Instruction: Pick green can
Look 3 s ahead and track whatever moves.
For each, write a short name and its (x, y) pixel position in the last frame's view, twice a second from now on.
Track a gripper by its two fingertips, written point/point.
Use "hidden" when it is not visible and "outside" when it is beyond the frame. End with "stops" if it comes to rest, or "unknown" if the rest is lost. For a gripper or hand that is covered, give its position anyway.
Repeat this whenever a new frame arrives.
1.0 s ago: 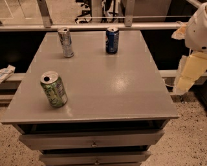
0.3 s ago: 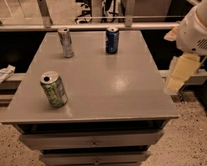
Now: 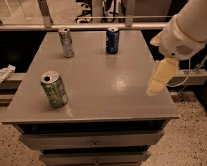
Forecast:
green soda can: (54, 89) (54, 89) (54, 89) (54, 89) (54, 89) (57, 85) (60, 80)
robot gripper: (150, 93)/(151, 42) (121, 97)/(128, 52) (95, 101)/(107, 61) (75, 104)/(87, 63) (58, 107)/(69, 64) (56, 98)/(65, 67) (53, 89)/(61, 69)

